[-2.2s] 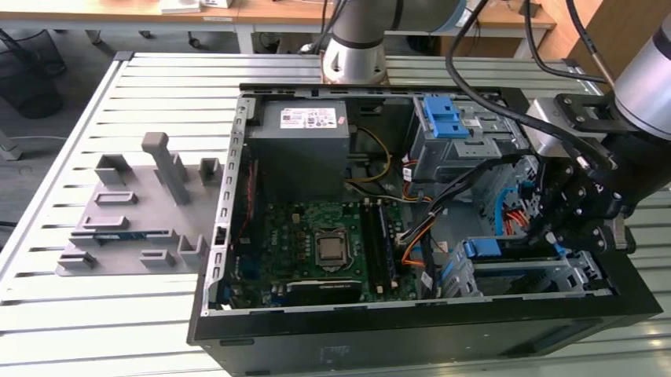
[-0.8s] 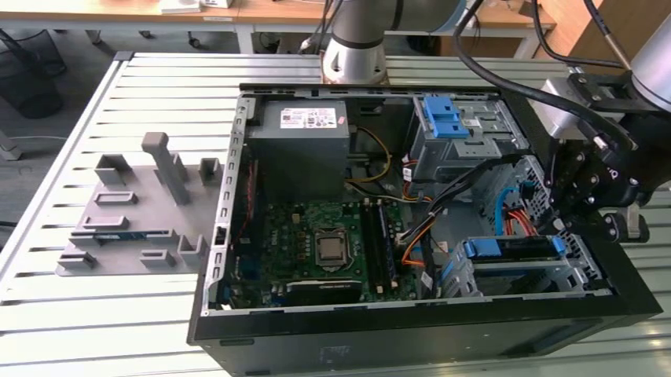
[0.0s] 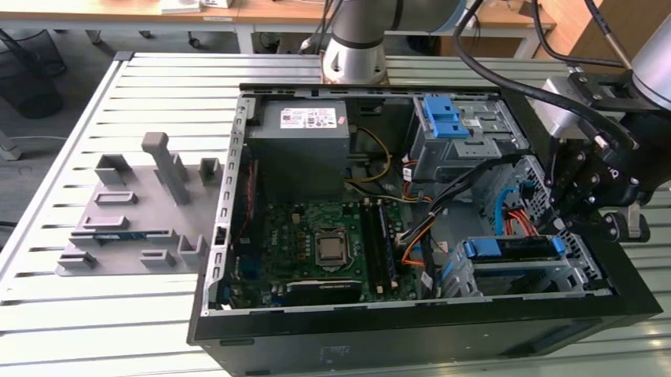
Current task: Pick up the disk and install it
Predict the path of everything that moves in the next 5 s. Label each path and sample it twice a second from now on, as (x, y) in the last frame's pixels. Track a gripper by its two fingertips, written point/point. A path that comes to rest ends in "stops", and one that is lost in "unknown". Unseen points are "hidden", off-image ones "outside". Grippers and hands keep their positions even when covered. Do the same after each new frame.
gripper: (547, 229)/(547, 230) (547, 229)/(547, 230) (546, 229)/(547, 230) (549, 226)/(549, 226) (550, 222)/(551, 223) (545, 219)/(545, 220) (548, 211)/(548, 212) (539, 209)/(539, 210) (533, 204)/(534, 205) (531, 197)/(531, 197) (530, 191)/(530, 191)

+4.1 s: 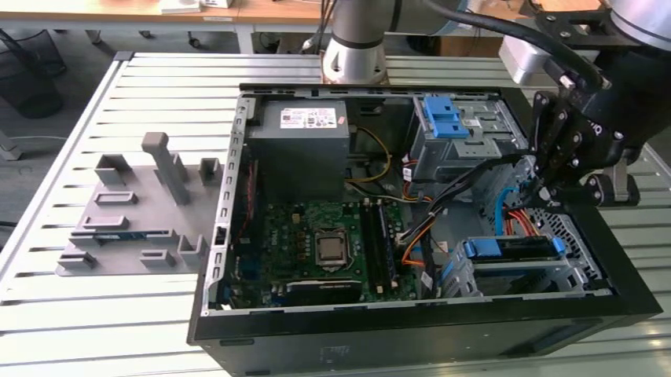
gripper: (533, 203)/(533, 203) (531, 195)/(531, 196) (529, 190)/(530, 191) (529, 190)/(529, 191) (527, 186)/(530, 192) (522, 177)/(527, 189) (518, 175)/(523, 186) (516, 177)/(521, 188) (516, 182)/(520, 193) (516, 187)/(520, 198) (516, 191)/(518, 196)

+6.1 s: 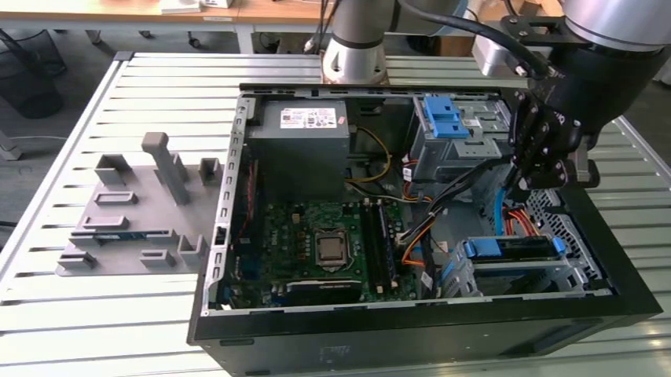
gripper: (513, 190)/(515, 195) (511, 191)/(513, 195) (510, 193)/(512, 197) (511, 195)/(513, 200) (511, 198)/(513, 203) (510, 203)/(512, 208) (510, 204)/(512, 209) (511, 210)/(513, 215) (512, 214)/(513, 219) stops

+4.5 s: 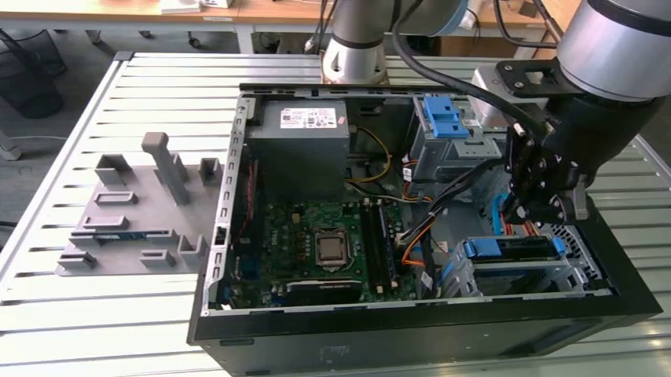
gripper: (511, 214)/(513, 219) (511, 216)/(513, 221) (511, 219)/(513, 224) (511, 223)/(513, 228) (512, 227)/(514, 232) (511, 229)/(513, 234) stops

